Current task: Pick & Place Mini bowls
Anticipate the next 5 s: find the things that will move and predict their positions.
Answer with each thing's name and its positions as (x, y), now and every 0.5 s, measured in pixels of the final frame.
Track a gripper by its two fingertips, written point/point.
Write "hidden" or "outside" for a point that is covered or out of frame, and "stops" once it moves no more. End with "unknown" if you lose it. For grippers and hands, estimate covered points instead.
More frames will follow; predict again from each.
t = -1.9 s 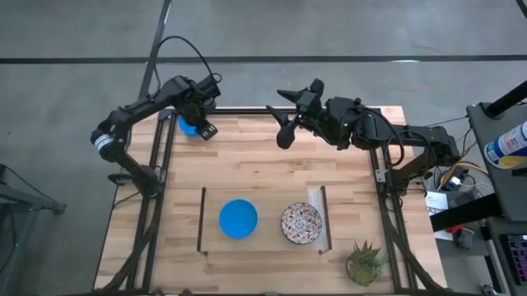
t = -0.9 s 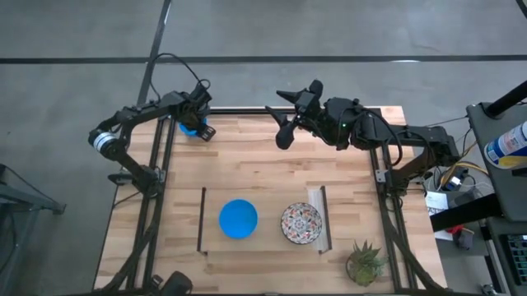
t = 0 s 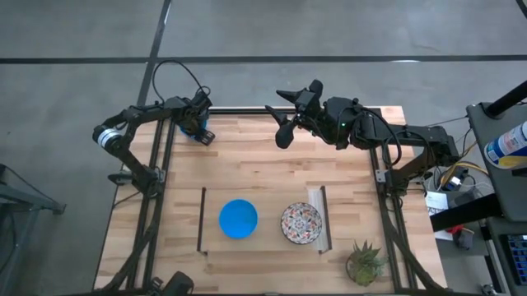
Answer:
blue mini bowl: (193, 127) (184, 131) (190, 123) (207, 126) (222, 140) (234, 174) (240, 200) (242, 208) hidden (243, 215) (244, 216)
robot's left gripper: (195, 134)/(199, 137) (195, 136)/(195, 136) (200, 128)/(200, 128) (213, 129)/(213, 129) (224, 150)/(224, 150) (234, 197)/(234, 197) (242, 219)/(242, 219) (243, 224)/(243, 224) (245, 228)/(245, 229) (246, 229)/(250, 237) (250, 223)/(255, 230)
robot's right gripper: (266, 106)/(276, 93) (266, 107)/(276, 94) (267, 106)/(276, 93) (267, 102)/(277, 90) (268, 101)/(278, 90) (269, 106)/(279, 95) (271, 115)/(281, 104) (279, 124)/(288, 114) (280, 126)/(289, 115) (281, 129)/(290, 118) (283, 131)/(292, 119)

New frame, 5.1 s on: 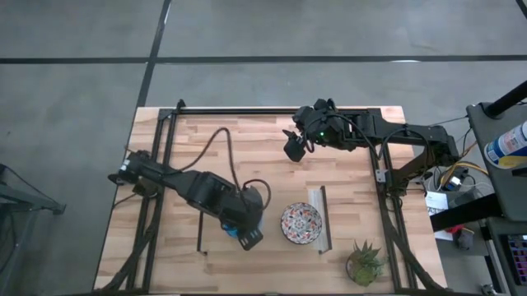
robot's left gripper: (248, 223)/(253, 230) (246, 226)/(251, 233) (243, 218)/(248, 225) (241, 218)/(246, 224) (239, 215)/(244, 222) (243, 214)/(248, 220) (249, 221)/(251, 224) (249, 230)/(249, 230) (250, 232)/(250, 232) (253, 228)/(253, 228) (249, 186)/(252, 189)
robot's right gripper: (283, 131)/(292, 120) (284, 131)/(292, 120) (284, 132)/(292, 120) (285, 135)/(293, 123) (285, 135)/(293, 123) (285, 135)/(293, 123) (285, 135)/(293, 123) (285, 135)/(293, 124) (285, 136)/(293, 124) (287, 137)/(295, 125) (293, 148)/(294, 147)

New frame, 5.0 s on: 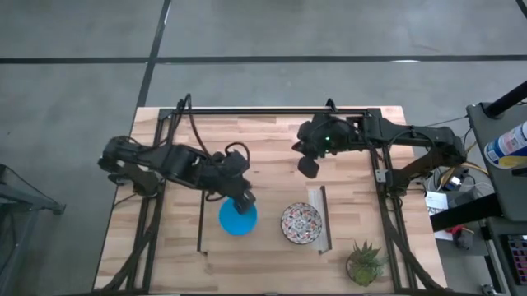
robot's left gripper: (249, 186)/(252, 189) (243, 162)/(243, 162) (213, 166)/(213, 166) (214, 177)/(214, 177) (202, 174)/(202, 174) (201, 182)/(201, 182) (204, 185)/(204, 185) stops
robot's right gripper: (293, 148)/(294, 147) (308, 153)/(308, 153) (323, 158)/(323, 158) (317, 171)/(317, 171) (323, 174)/(323, 174) (324, 178)/(324, 178) stops

